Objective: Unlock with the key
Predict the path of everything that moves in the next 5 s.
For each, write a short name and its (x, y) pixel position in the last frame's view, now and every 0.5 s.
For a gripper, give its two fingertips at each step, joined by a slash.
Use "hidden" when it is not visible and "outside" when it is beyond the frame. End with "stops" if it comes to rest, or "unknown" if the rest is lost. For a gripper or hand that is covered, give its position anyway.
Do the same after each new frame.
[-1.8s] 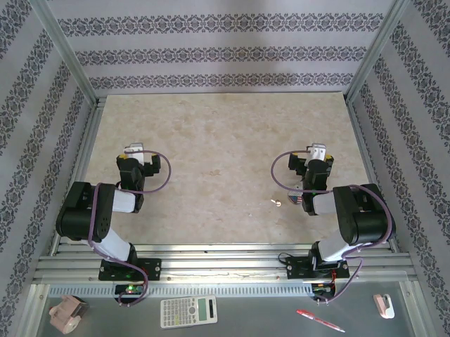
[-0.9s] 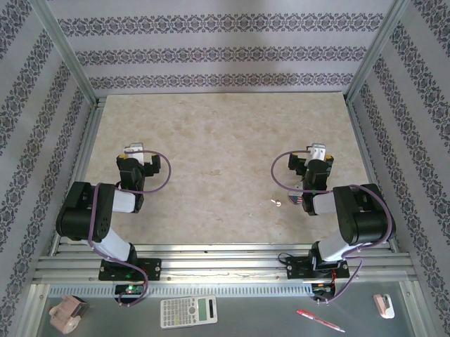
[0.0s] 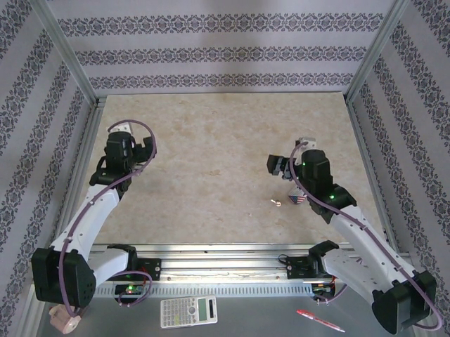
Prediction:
robot's left gripper: (121, 145)/(148, 140) (141, 159)/(165, 156) (147, 160)/(171, 159) (146, 159)/(170, 159) (146, 160)/(170, 160) (146, 160)/(171, 160) (162, 163)/(183, 162) (203, 175)/(218, 185) (218, 175)/(232, 191) (205, 167)/(221, 187) (201, 170)/(218, 190)
robot's right gripper: (273, 156)/(298, 158) (277, 189)/(294, 195) (274, 200)/(282, 203) (274, 199)/(280, 201) (276, 199)/(279, 200) (278, 198)/(279, 198) (279, 196)/(279, 196) (274, 187)/(275, 188) (267, 189)/(275, 190) (260, 191)/(266, 190) (262, 192)/(268, 192)

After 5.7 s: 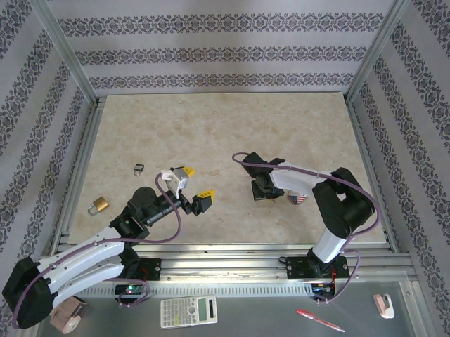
small silver key with ring: (272, 199) hidden hidden hidden hidden hidden hidden hidden (251, 173) (232, 192) (227, 198)
robot's left gripper: (196, 171)/(214, 190) (199, 174)/(216, 192) (231, 181)/(245, 201) (256, 172)/(267, 188) (259, 171)/(266, 181) (259, 173)/(264, 179) (260, 172)/(264, 177) (261, 174)/(261, 174) (250, 177)/(250, 177) (224, 200)/(224, 200) (224, 198)/(224, 198)
robot's right gripper: (267, 194)/(268, 194) (267, 187)/(268, 187) (264, 168)/(264, 168) (262, 165)/(262, 165) (260, 167)/(261, 167) (260, 166)/(261, 167) (260, 167)/(260, 167) (260, 168)/(261, 168) (263, 165)/(278, 169) (245, 179)/(254, 173) (237, 199)/(241, 190)

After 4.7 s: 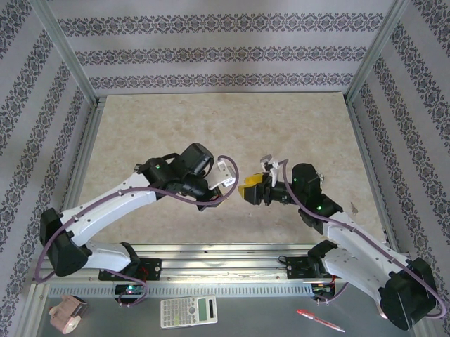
small silver key with ring: (224, 199) (229, 197) hidden hidden hidden hidden hidden hidden hidden hidden (233, 186)
robot's left gripper: (223, 200)/(223, 200) (227, 198)/(227, 198) (229, 200)/(229, 200) (229, 200)/(229, 200) (229, 201)/(229, 201) (228, 202)/(228, 202) (228, 202)/(228, 202) (228, 202)/(228, 202) (227, 204)/(227, 204) (226, 203)/(227, 207) (221, 183)/(227, 204)
robot's right gripper: (238, 188)/(244, 181) (236, 203)/(239, 193) (234, 200)/(237, 190) (233, 198)/(235, 188) (231, 199)/(233, 190) (229, 196)/(230, 190) (231, 197)/(232, 191) (230, 200)/(231, 195) (230, 200)/(230, 199) (229, 200)/(229, 200) (237, 185)/(237, 185)

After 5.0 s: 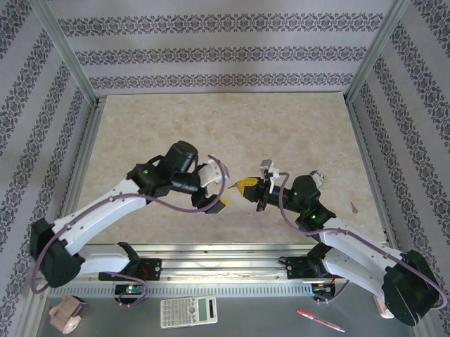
small silver key with ring: (233, 186) (237, 170) (238, 166) (238, 167) (238, 167) (239, 170) (230, 181) (223, 190) (223, 193) stops
robot's left gripper: (221, 182)/(226, 203) (226, 170)/(235, 185) (235, 163)/(239, 172) (237, 166)/(239, 172) (238, 169)/(238, 169) (239, 172)/(239, 172) (226, 184)/(226, 184) (219, 191)/(219, 191) (221, 194)/(221, 194) stops
robot's right gripper: (237, 185)/(237, 184) (242, 168)/(242, 167) (243, 165)/(243, 165) (243, 166)/(243, 166) (242, 166)/(242, 166) (240, 171)/(245, 165) (245, 181)/(250, 170) (229, 200)/(232, 188) (223, 200)/(225, 187) (223, 197)/(224, 190) (223, 197)/(223, 196)

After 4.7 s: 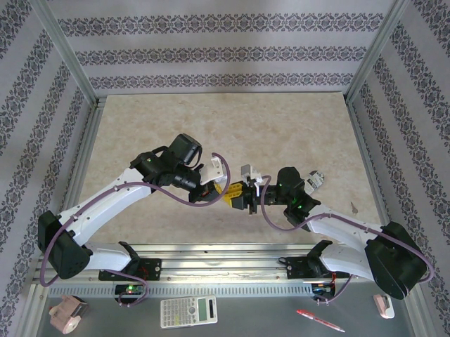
robot's left gripper: (222, 196)/(222, 196) (221, 197)/(221, 197) (221, 197)/(221, 197) (221, 197)/(221, 197) (221, 197)/(221, 197) (220, 184)/(223, 198) (192, 160)/(210, 177) (159, 162)/(185, 165) (138, 160)/(161, 158) (127, 171)/(146, 167) (131, 173)/(145, 170)

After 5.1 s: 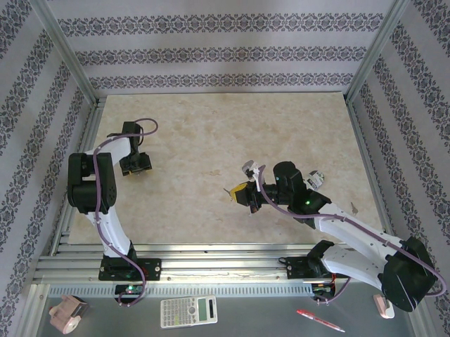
small silver key with ring: (229, 192) (229, 192) (228, 193) (231, 189) (232, 191) (233, 194) (232, 198) (227, 199) (224, 199) stops
small black padlock: (139, 169) (139, 169) (139, 169) hidden hidden hidden (216, 185) (219, 193) (218, 196) stops
robot's left gripper: (131, 173)/(145, 169) (136, 171)/(145, 169) (138, 170)/(145, 169) (172, 159)/(177, 161) (195, 162)/(198, 167) (206, 172)/(207, 178) (208, 184)/(207, 190) (211, 189)/(209, 195) stops
robot's right gripper: (231, 194)/(231, 193) (231, 194)/(231, 194) (230, 194)/(230, 194) (233, 188)/(233, 188) (238, 195)/(238, 195) (236, 197)/(237, 197) (234, 198)/(235, 198) (229, 200)/(229, 200) (226, 199)/(226, 199) stops

